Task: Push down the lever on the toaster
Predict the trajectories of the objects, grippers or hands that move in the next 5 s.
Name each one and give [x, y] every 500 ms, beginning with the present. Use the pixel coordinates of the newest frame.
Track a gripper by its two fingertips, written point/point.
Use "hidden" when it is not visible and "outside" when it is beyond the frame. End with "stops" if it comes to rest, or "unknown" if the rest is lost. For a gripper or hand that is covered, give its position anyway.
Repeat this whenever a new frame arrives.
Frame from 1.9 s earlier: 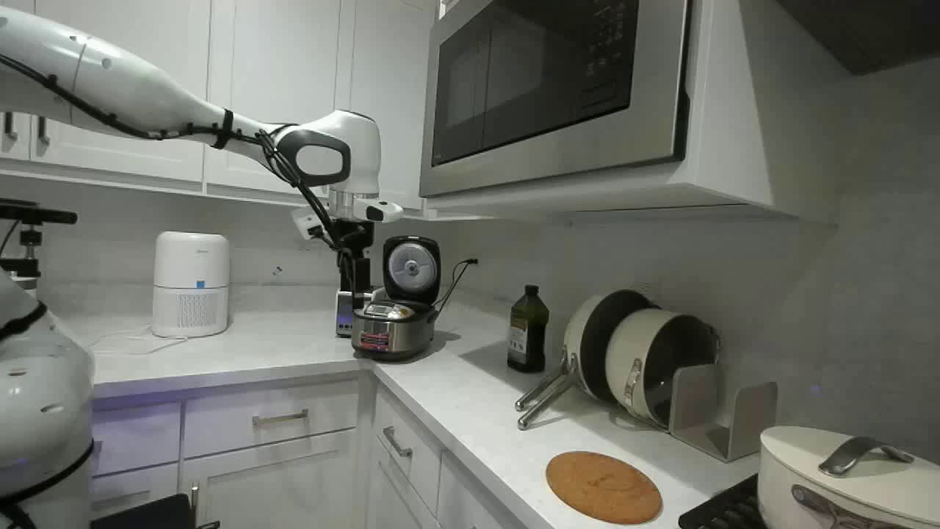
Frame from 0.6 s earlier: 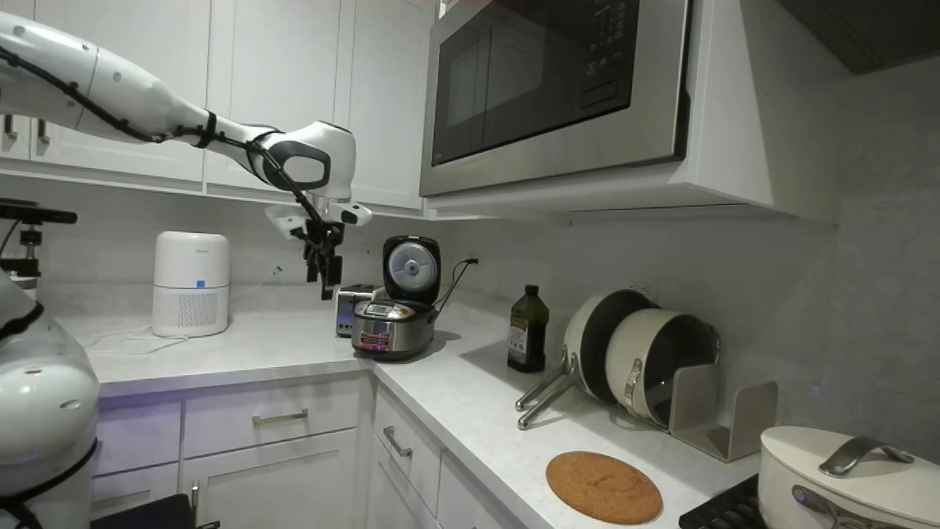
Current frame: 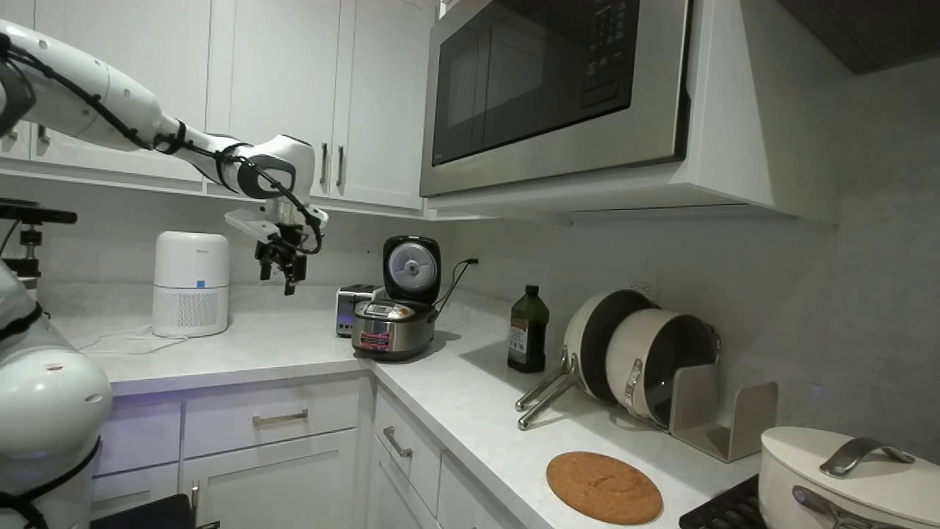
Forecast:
gripper: [291, 294]/[269, 280] [282, 292]/[255, 282] [283, 293]/[256, 283] [287, 296]/[262, 287] [307, 291]/[283, 285] [319, 284]/[297, 279] [320, 285]/[298, 279] [320, 287]/[298, 283] [321, 277]/[300, 277] [323, 281]/[303, 284] [346, 286]/[327, 288]

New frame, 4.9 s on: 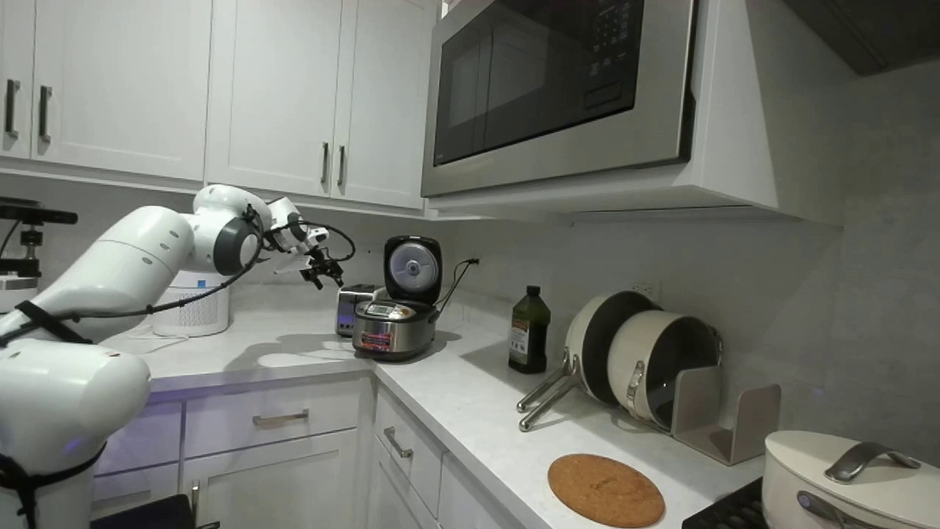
gripper: [341, 285]/[322, 287] [350, 290]/[329, 291] [344, 292]/[332, 291] [342, 289]/[342, 289] [344, 288]/[344, 288] [351, 286]/[351, 286] [354, 292]/[354, 292] [353, 298]/[353, 298] stops

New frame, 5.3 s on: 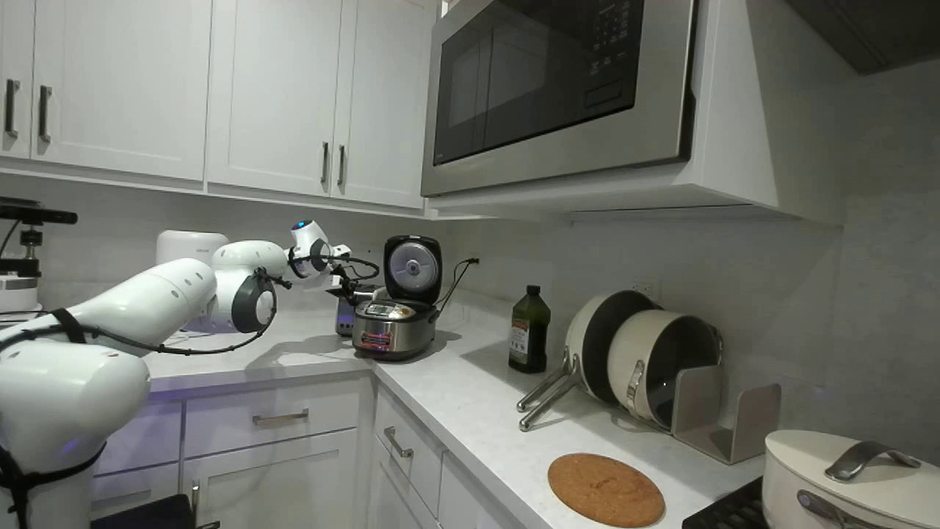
gripper: [353, 301]/[352, 301] [352, 305]/[352, 305] [352, 308]/[352, 308] [352, 315]/[352, 315] [352, 316]/[351, 316] [351, 318]/[351, 318] [351, 319]/[351, 319] [350, 330]/[349, 330] [348, 343]/[348, 343] [343, 331]/[343, 331] [331, 301]/[330, 301]

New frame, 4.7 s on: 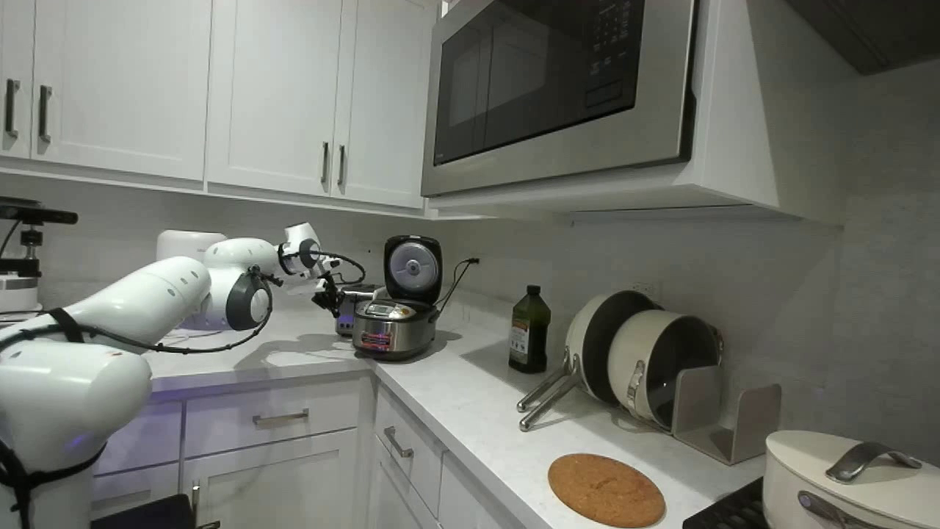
gripper: [339, 317]/[338, 317] [328, 292]/[328, 292] [330, 272]/[330, 272] [341, 267]/[340, 267] [350, 284]/[350, 284] [352, 292]/[351, 292] [350, 291]/[349, 291] [347, 291]/[347, 291] [348, 299]/[348, 299] [348, 311]/[347, 311] [344, 332]/[344, 332]

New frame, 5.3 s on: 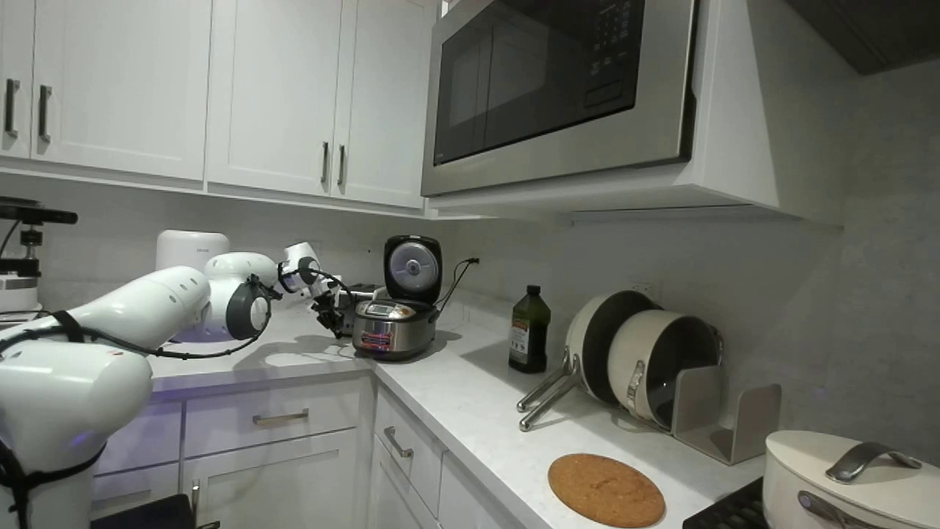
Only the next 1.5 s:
gripper: [341, 337]/[341, 337] [339, 333]/[339, 333] [332, 305]/[330, 305] [325, 292]/[314, 294]

